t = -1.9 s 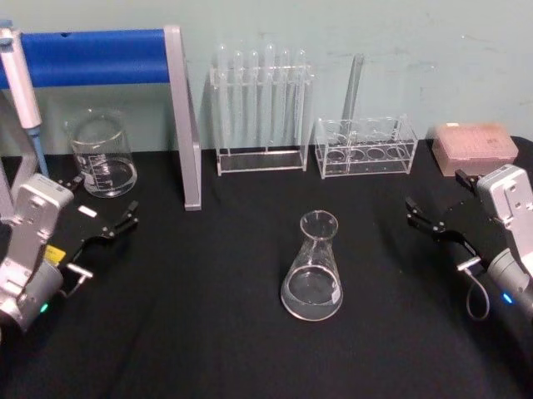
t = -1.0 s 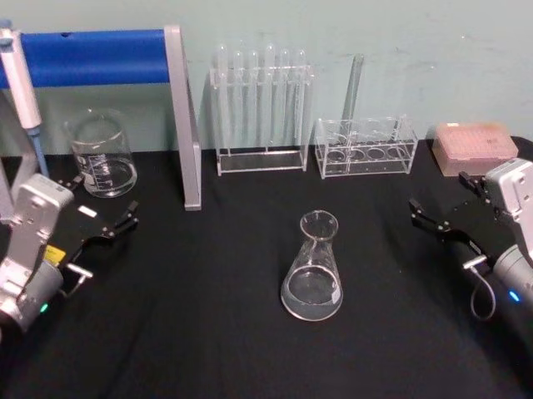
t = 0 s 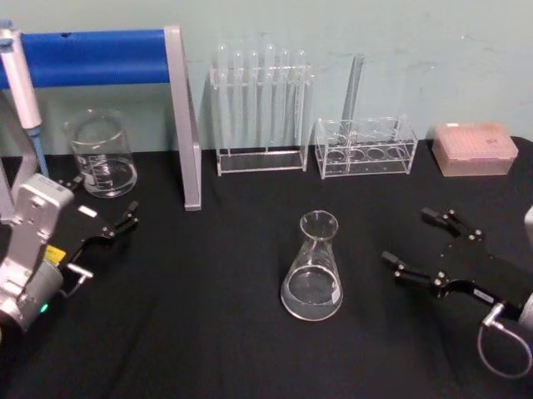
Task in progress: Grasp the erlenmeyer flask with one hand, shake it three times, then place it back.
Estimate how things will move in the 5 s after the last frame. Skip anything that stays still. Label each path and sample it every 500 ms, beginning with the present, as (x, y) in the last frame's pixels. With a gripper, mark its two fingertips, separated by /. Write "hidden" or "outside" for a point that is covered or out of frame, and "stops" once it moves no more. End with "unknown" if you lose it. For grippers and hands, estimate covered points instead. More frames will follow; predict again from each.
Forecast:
glass erlenmeyer flask: (313, 270) (313, 270) (313, 270) (313, 270) (313, 270) (313, 270) (313, 270) (313, 270) (313, 270) (313, 269) (313, 233)
robot's right gripper: (392, 257)/(429, 216) (345, 265)/(377, 223) (316, 256)/(346, 218) (302, 256)/(330, 218) (302, 257)/(330, 219) (302, 258)/(330, 220) (302, 257)/(330, 220) (302, 257)/(330, 220) (308, 247)/(323, 227) (309, 246)/(322, 229) (313, 207)/(328, 191)

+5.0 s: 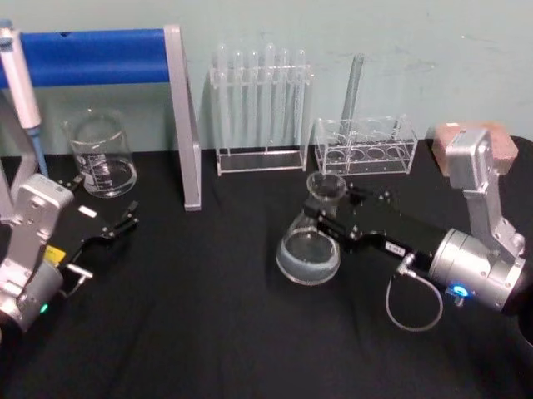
glass erlenmeyer flask: (313, 233) (342, 194) (353, 193) (284, 229) (266, 237) (340, 205) (378, 197) (319, 215) (280, 231) (337, 208) (412, 195)
robot's right gripper: (313, 207)/(328, 191) (340, 166)/(361, 154) (352, 164)/(373, 154) (267, 205)/(285, 188) (242, 219)/(260, 200) (343, 171)/(364, 159) (407, 160)/(431, 152) (322, 183)/(343, 170) (264, 209)/(283, 192) (330, 179)/(352, 167) (412, 166)/(437, 159)

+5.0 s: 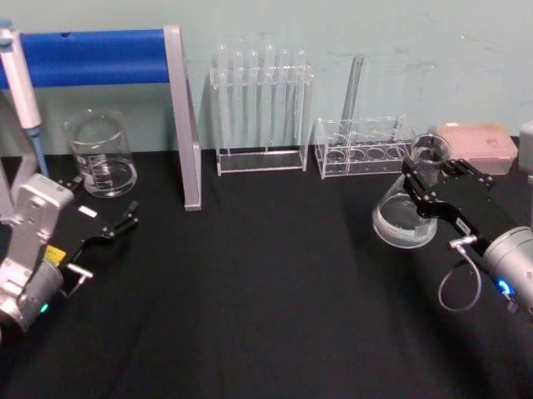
glass erlenmeyer flask: (412, 195) (351, 199) (278, 225) (304, 212) (377, 196) (359, 203) (331, 215) (315, 229) (298, 243) (293, 259) (289, 271)
robot's right gripper: (412, 166)/(437, 159) (353, 170)/(375, 160) (259, 202)/(279, 185) (290, 187)/(311, 174) (382, 166)/(405, 157) (377, 169)/(399, 160) (301, 192)/(322, 178) (290, 200)/(308, 185) (293, 216)/(310, 199) (290, 240)/(304, 222) (282, 249)/(296, 230)

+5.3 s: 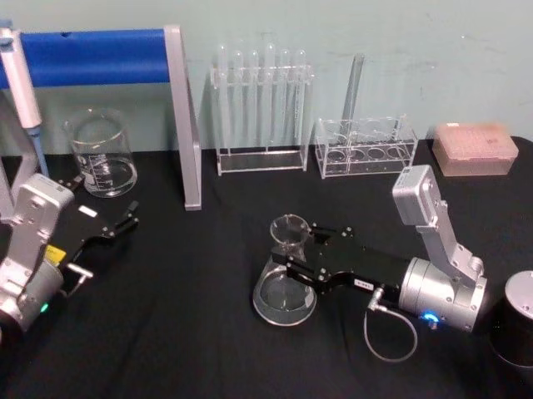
robot's right gripper: (280, 252)/(293, 233) (280, 254)/(293, 236) (285, 253)/(298, 235) (285, 252)/(298, 235) (285, 253)/(298, 235) (280, 259)/(302, 230) (277, 265)/(306, 226) (279, 265)/(308, 226) (310, 275)/(338, 235) (385, 199)/(428, 178) (385, 192)/(431, 178)

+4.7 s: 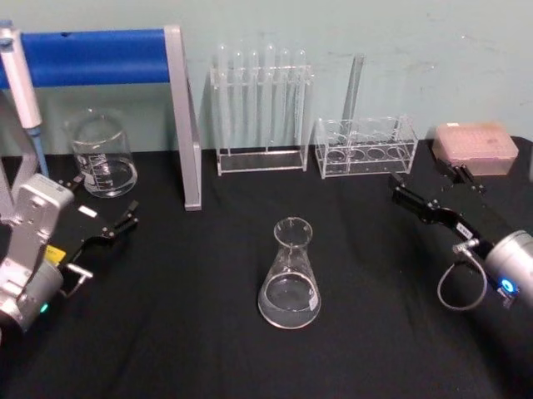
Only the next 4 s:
robot's right gripper: (396, 180)/(441, 165) (377, 201)/(422, 188) stops

